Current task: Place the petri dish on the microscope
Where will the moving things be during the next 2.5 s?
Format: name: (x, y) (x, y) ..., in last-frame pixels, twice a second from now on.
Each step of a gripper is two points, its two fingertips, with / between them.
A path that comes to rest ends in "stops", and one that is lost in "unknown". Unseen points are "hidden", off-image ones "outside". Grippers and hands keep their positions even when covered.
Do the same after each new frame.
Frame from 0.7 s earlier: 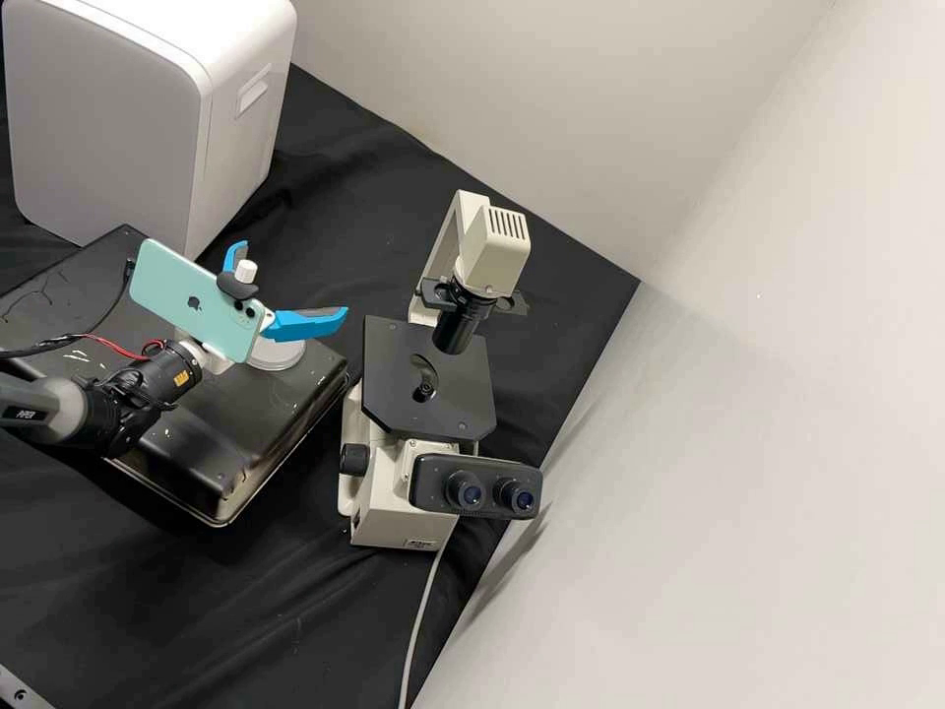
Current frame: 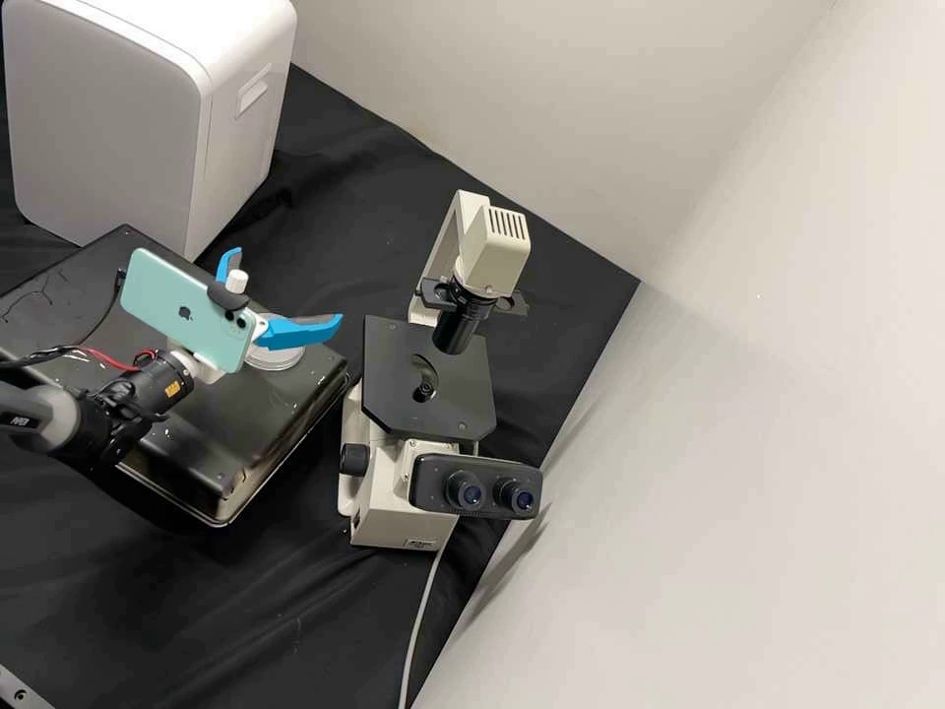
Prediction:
robot gripper with blue fingers: (239, 248)/(341, 315) (215, 277)/(317, 344) (191, 306)/(293, 373) (206, 307)/(305, 376) (221, 309)/(317, 378) (230, 305)/(324, 374)

